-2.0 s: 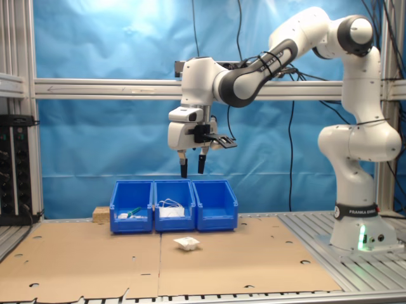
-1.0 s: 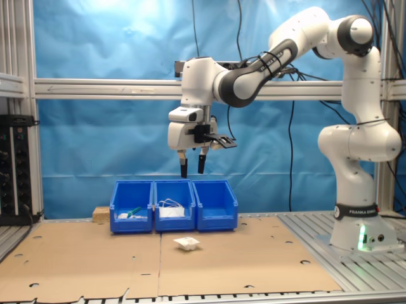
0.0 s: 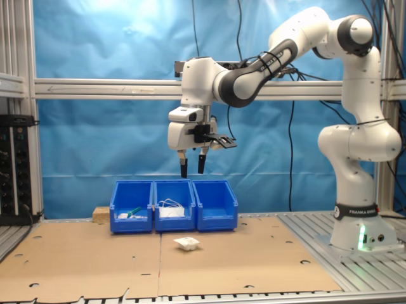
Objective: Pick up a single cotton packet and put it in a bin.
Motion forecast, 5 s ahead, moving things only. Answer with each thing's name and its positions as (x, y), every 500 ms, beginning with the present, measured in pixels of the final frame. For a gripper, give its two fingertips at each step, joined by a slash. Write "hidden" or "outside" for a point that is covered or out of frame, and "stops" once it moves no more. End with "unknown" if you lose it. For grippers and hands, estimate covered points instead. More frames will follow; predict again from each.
robot gripper: (184, 177)/(200, 174) (184, 177)/(200, 174) (184, 177)/(200, 174) (183, 177)/(200, 174) (179, 187)/(197, 181) (179, 201)/(197, 194) (180, 219)/(199, 211) (180, 230)/(200, 223) (175, 238)/(197, 231) (176, 247)/(198, 239) (176, 252)/(198, 244)

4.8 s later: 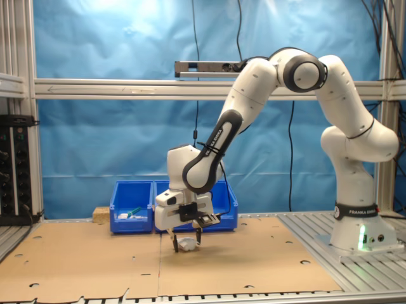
white cotton packet: (187, 243) (187, 243) (186, 244) (186, 244) (186, 242) (186, 240) (187, 238) (187, 238) (187, 238) (187, 238) (188, 228)
robot gripper: (177, 252)/(199, 244) (176, 252)/(198, 244) (175, 251)/(197, 244) (175, 251)/(197, 244) (178, 250)/(194, 244) (181, 249)/(192, 245) (184, 248)/(189, 246) (184, 248)/(189, 246) (184, 248)/(189, 246) (184, 247)/(189, 245) (184, 237)/(190, 235)

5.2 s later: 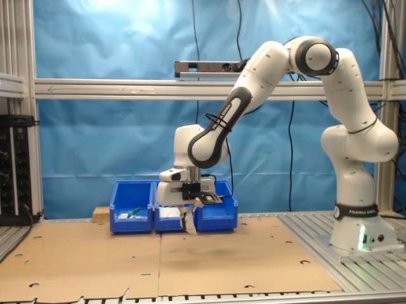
white cotton packet: (188, 221) (199, 207) (202, 192) (202, 174) (204, 159) (206, 156) (206, 156) (206, 156) (207, 156) (208, 156) (208, 166)
robot gripper: (185, 230)/(190, 229) (195, 216)/(201, 215) (198, 201)/(204, 199) (199, 182)/(204, 181) (202, 168)/(207, 166) (203, 165)/(208, 163) (203, 165)/(208, 163) (204, 165)/(209, 163) (205, 165)/(210, 163) stops

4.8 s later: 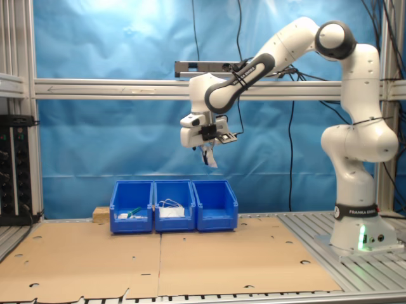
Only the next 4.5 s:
white cotton packet: (209, 156) (208, 181) (206, 206) (204, 213) stops

